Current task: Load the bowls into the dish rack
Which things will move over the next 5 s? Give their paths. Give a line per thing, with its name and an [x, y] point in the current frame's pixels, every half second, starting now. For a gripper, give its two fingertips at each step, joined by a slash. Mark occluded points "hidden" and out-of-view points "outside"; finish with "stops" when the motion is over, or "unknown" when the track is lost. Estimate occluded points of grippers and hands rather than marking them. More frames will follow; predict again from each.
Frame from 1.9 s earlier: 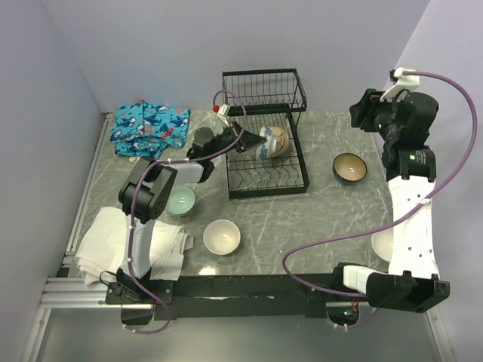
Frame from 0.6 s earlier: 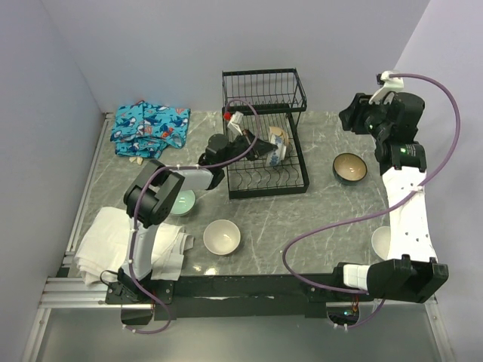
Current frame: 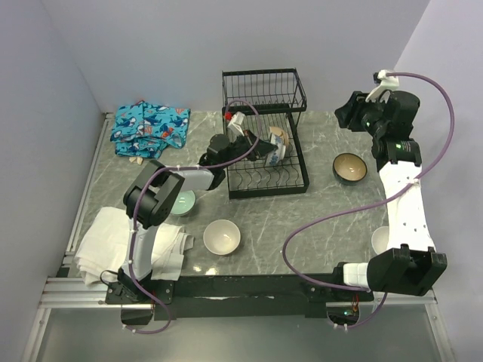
blue and white patterned bowl: [275, 151] [280, 153] [273, 157] [265, 155] [262, 143] [262, 142] [261, 142] [260, 140] stops
black wire dish rack: [266, 134] [266, 134] [266, 134] [266, 134] [266, 134] [264, 133] [263, 131] [262, 129] [259, 127] stops
robot's left gripper: [276, 146]/[276, 146] [282, 151]/[282, 151] [278, 162]/[279, 163] [272, 161]/[273, 161] [269, 146]/[269, 146] [265, 142]/[266, 142] [266, 140]/[266, 140] [266, 136]/[267, 136] [264, 137]/[265, 137] [264, 139]/[265, 139] [263, 140]/[264, 140]
robot's right gripper: [336, 110]/[348, 110] [335, 110]/[347, 111] [335, 112]/[347, 112] [336, 114]/[347, 114] [335, 113]/[345, 114] [331, 112]/[342, 111] [323, 113]/[334, 112] [321, 120]/[332, 118] [322, 121]/[333, 120] stops

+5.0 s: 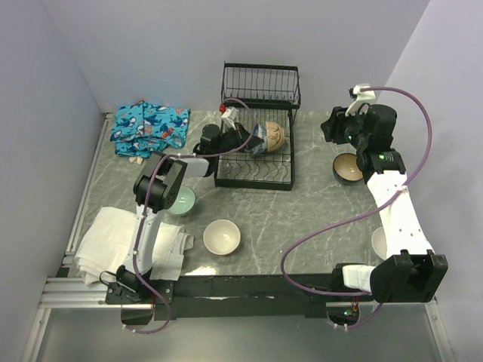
robot's left gripper: [263, 140]/[264, 141] [263, 138]/[263, 138] [258, 137]/[258, 137] [255, 139]/[256, 139] [255, 141]/[257, 142] [248, 137]/[251, 139] [234, 150]/[239, 157] [197, 182]/[206, 192] [184, 173]/[195, 183] [182, 173]/[193, 182] [196, 181]/[204, 193]
robot's right gripper: [322, 124]/[333, 123] [318, 126]/[329, 124] [315, 127]/[325, 125] [314, 127]/[324, 125] [310, 128]/[321, 126] [309, 128]/[321, 126] [303, 142]/[314, 141] [272, 185]/[276, 172] [276, 189]/[277, 176] [279, 185]/[279, 184] [288, 186]/[288, 186]

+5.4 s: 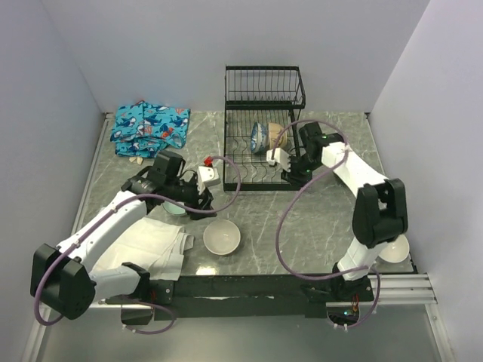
red bowl with white interior: [222, 237] [222, 237] [222, 237] [222, 237] [222, 237] [226, 232] [245, 197] [273, 159] [288, 154] [289, 155] [288, 164]
robot's left gripper: [212, 199]/[216, 214] [225, 226]/[225, 243] [227, 237]/[228, 251] [226, 239]/[229, 252] [227, 246]/[231, 259] [230, 250]/[230, 251] [257, 209]/[257, 209] [281, 165]/[282, 165] [286, 152]/[286, 152] [289, 153]/[289, 153] [288, 161]/[288, 161]
robot's right gripper: [292, 187]/[292, 181] [296, 182]/[305, 171] [303, 165]/[318, 158] [305, 166]/[320, 159] [305, 169]/[320, 163] [305, 171]/[319, 165] [307, 163]/[321, 157] [325, 157]/[340, 156] [327, 159]/[343, 158] [325, 162]/[340, 161] [325, 161]/[339, 160]

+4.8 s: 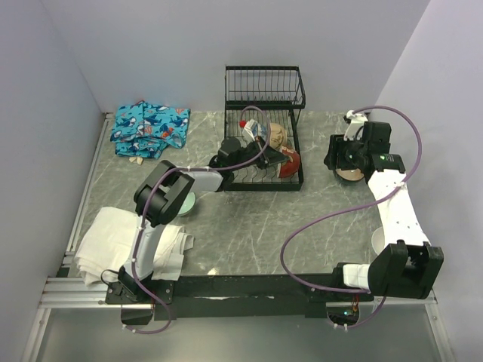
robot's left gripper: [289, 158]/[289, 158] [289, 162]/[289, 162] [285, 160]/[285, 159] [283, 159]/[284, 158] [279, 162]/[284, 158] [266, 148]/[276, 145] [237, 147]/[253, 151] [205, 174]/[219, 192] [249, 157]/[260, 180] [250, 151]/[264, 170] [242, 146]/[257, 163]
robot's right gripper: [325, 161]/[339, 160] [325, 162]/[338, 161] [324, 162]/[337, 162] [323, 163]/[337, 163] [323, 163]/[336, 162] [325, 162]/[338, 161] [334, 166]/[349, 165] [342, 167]/[358, 167] [343, 178]/[355, 178] [340, 177]/[351, 171] [334, 175]/[340, 170]

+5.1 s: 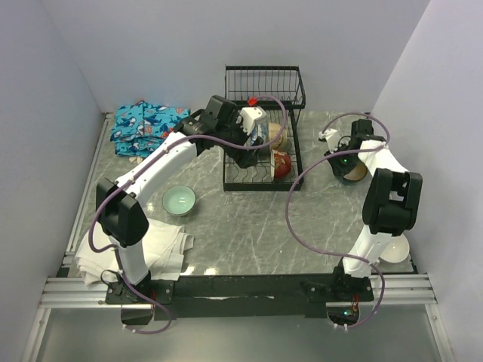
dark blue bowl with brown interior: [350, 167] [333, 183] [292, 211] [281, 214] [281, 214] [281, 214] [281, 214] [280, 214] [273, 205] [247, 152] [251, 154]
robot's left gripper: [242, 145]/[257, 163] [232, 142]/[248, 159] [216, 146]/[234, 163] [207, 149]/[226, 167] [243, 169]/[256, 192] [272, 209]/[273, 234] [281, 219]/[279, 241] [284, 227]/[283, 235] [277, 225]/[277, 226] [248, 159]/[248, 159] [253, 146]/[253, 146]
robot's right gripper: [334, 174]/[337, 171] [324, 194]/[324, 193] [291, 229]/[291, 229] [281, 237]/[280, 227] [296, 211]/[302, 198] [332, 166]/[344, 166] [335, 168]/[347, 168] [335, 168]/[346, 168] [336, 167]/[347, 167] [345, 163]/[356, 165] [350, 162]/[361, 163]

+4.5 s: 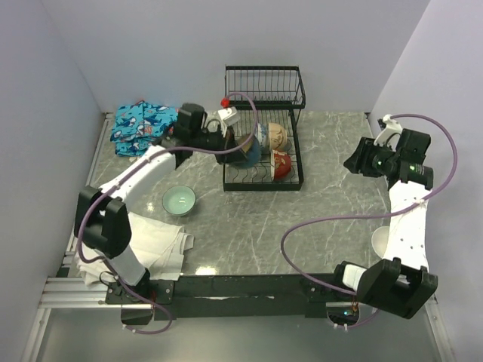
dark blue bowl with brown interior: [247, 152] [251, 154] [255, 155] [260, 159] [264, 162] stops
robot's left gripper: [248, 159]/[248, 159] [253, 146]/[253, 146] [251, 148]/[251, 148] [261, 156]/[261, 155] [261, 153]/[261, 152] [263, 153]/[263, 153] [262, 152]/[262, 152] [262, 153]/[262, 153] [261, 154]/[261, 153] [259, 155]/[259, 154] [259, 159]/[261, 153]
robot's right gripper: [345, 163]/[356, 164] [350, 162]/[361, 163] [349, 165]/[360, 167] [347, 170]/[358, 172] [345, 174]/[356, 176] stops

